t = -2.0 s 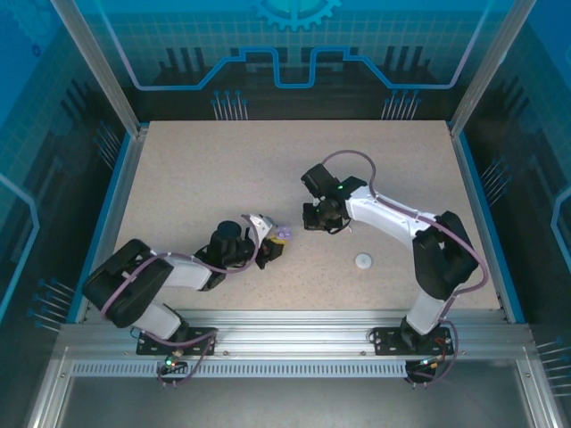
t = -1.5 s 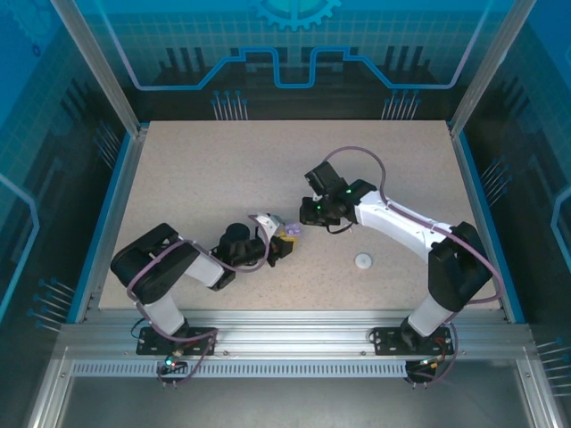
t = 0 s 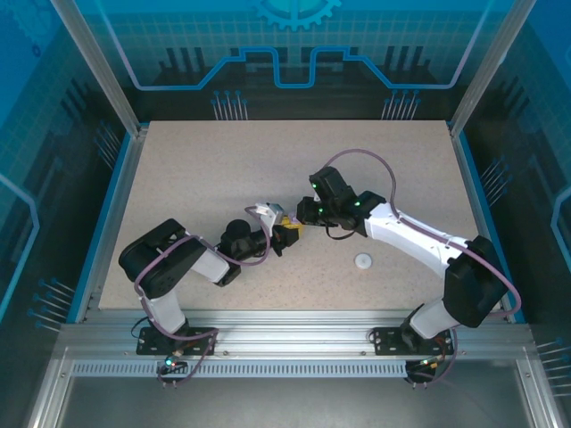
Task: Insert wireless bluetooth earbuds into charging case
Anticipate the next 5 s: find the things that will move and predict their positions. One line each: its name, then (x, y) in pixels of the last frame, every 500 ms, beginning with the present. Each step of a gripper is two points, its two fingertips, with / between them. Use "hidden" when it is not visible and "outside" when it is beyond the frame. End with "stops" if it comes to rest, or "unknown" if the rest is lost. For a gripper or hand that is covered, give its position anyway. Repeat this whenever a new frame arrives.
purple earbud: hidden hidden hidden hidden hidden hidden hidden hidden (297, 216) (299, 217) (301, 228)
robot's left gripper: (299, 220)/(302, 224) (299, 219)/(302, 223) (299, 218)/(302, 221) (299, 218)/(302, 222) (298, 218)/(302, 222) (299, 218)/(302, 222) (299, 219)/(303, 223) (300, 218)/(303, 223) (301, 215)/(304, 220) (301, 218)/(304, 224) (302, 229)/(304, 235)
robot's right gripper: (303, 213)/(307, 213) (302, 212)/(307, 213) (303, 213)/(307, 213) (302, 213)/(307, 214) (301, 214)/(307, 214) (301, 214)/(307, 214) (300, 213)/(308, 213) (299, 212)/(309, 213) (308, 204)/(323, 204) (323, 212)/(338, 200) (319, 237)/(323, 214)

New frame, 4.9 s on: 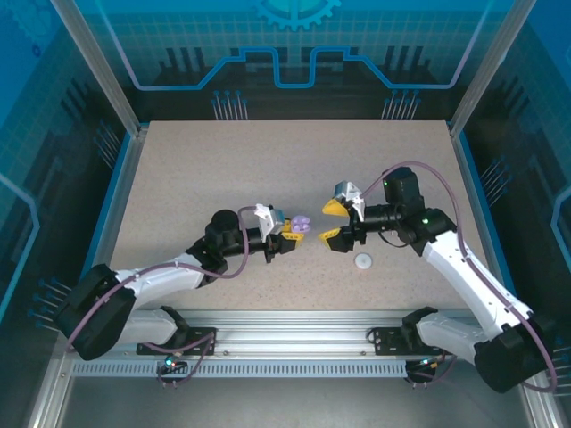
purple charging case: (300, 225) (301, 226) (302, 226) (302, 228) (301, 230) (301, 230) (300, 230) (300, 232) (292, 226) (283, 218) (265, 217)
robot's left gripper: (302, 228)/(304, 234) (303, 230)/(305, 236) (303, 229)/(305, 236) (304, 230)/(305, 236) (304, 230)/(305, 236) (303, 230)/(305, 236) (303, 230)/(305, 236) (301, 225)/(305, 241) (286, 217)/(296, 242) (231, 201)/(251, 210) (211, 204)/(234, 207)
robot's right gripper: (320, 235)/(325, 213) (313, 239)/(314, 217) (307, 244)/(306, 223) (309, 243)/(307, 224) (311, 239)/(310, 223) (307, 236)/(305, 224) (305, 234)/(303, 227) (304, 233)/(303, 228) (305, 231)/(304, 227) (287, 218)/(287, 214) (264, 215)/(266, 213)

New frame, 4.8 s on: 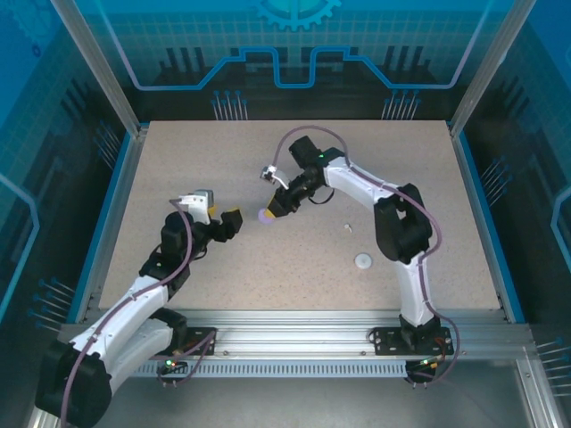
robot's left gripper: (215, 204)/(237, 208) (210, 206)/(233, 208) (211, 206)/(234, 209) (211, 207)/(234, 209) (213, 207)/(235, 210) (233, 208)/(253, 214) (260, 213)/(278, 223) stops
robot's right gripper: (268, 215)/(270, 213) (263, 216)/(266, 215) (264, 221)/(268, 220) (264, 221)/(272, 220) (268, 213)/(279, 211) (302, 206)/(318, 205) (361, 241)/(380, 245) (359, 261)/(381, 260) (357, 263)/(378, 261) (357, 265)/(375, 263) (357, 266)/(373, 263)

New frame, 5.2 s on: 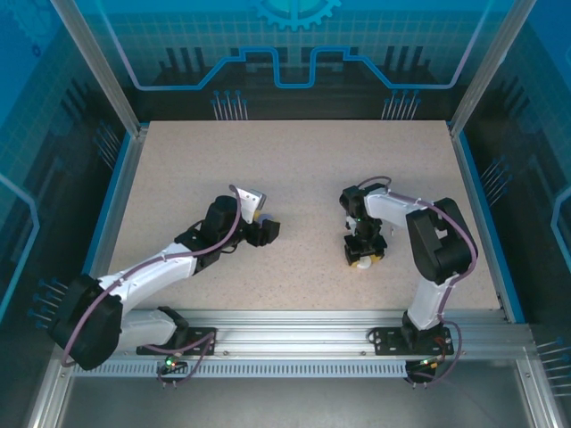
white charging case: (363, 260) (336, 226) (310, 225) (305, 224) (303, 222) (301, 221) (301, 220) (302, 223) (303, 229) stops
robot's left gripper: (258, 213)/(277, 223) (273, 218)/(288, 233) (287, 222)/(298, 240) (292, 217)/(302, 233) (296, 216)/(304, 228) (297, 216)/(303, 224) (299, 217)/(303, 223) (302, 224)/(304, 230) (303, 229)/(305, 235) stops
robot's right gripper: (358, 265)/(372, 263) (332, 225)/(344, 228) (305, 221)/(315, 226) (302, 220)/(310, 226) (297, 218)/(305, 224) (296, 215)/(303, 221) (301, 214)/(315, 218) (320, 225)/(328, 208) (318, 225)/(318, 207) (314, 235)/(311, 220) (307, 233)/(305, 226)

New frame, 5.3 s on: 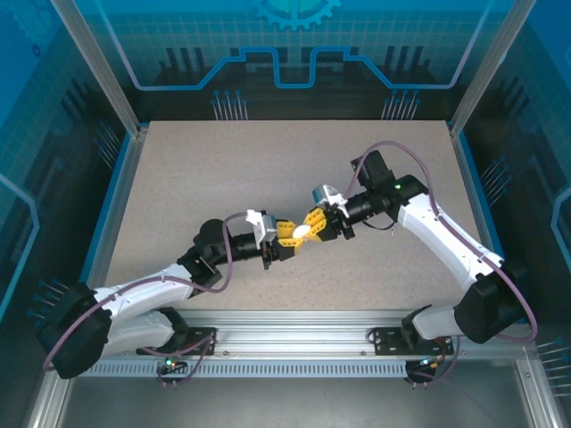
white charging case: (302, 232) (306, 247) (302, 254) (297, 253) (295, 252) (296, 251) (297, 250) (297, 248) (297, 246) (296, 244) (289, 236)
robot's left gripper: (301, 229)/(304, 239) (292, 230)/(298, 253) (292, 242)/(295, 262) (295, 243)/(297, 263) (297, 245)/(298, 260) (298, 250)/(298, 257) (298, 248)/(298, 256) (298, 248)/(298, 255) (297, 246)/(298, 254) (296, 246)/(297, 253) (290, 237)/(292, 244)
robot's right gripper: (307, 234)/(306, 229) (312, 248)/(311, 243) (308, 255)/(307, 250) (304, 253)/(303, 248) (302, 253)/(301, 248) (301, 252)/(300, 247) (305, 257)/(305, 242) (303, 255)/(303, 241) (306, 247)/(306, 234) (309, 236)/(311, 222) (323, 222)/(330, 212)

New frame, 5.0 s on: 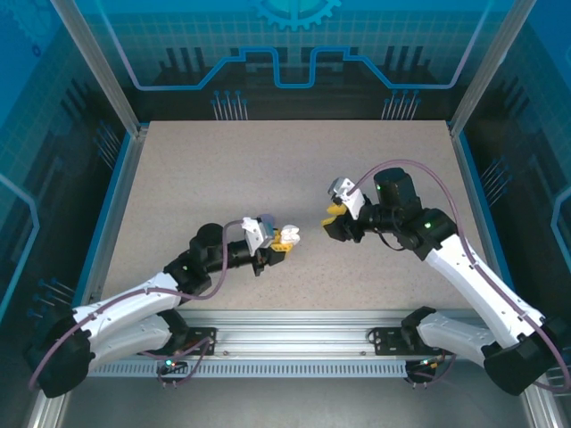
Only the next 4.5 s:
robot's right gripper: (323, 222)/(330, 212) (335, 228)/(346, 225) (341, 222)/(350, 220) (341, 223)/(351, 221) (346, 230)/(355, 227) (346, 231)/(355, 228) (347, 230)/(355, 228) (347, 228)/(353, 227) stops

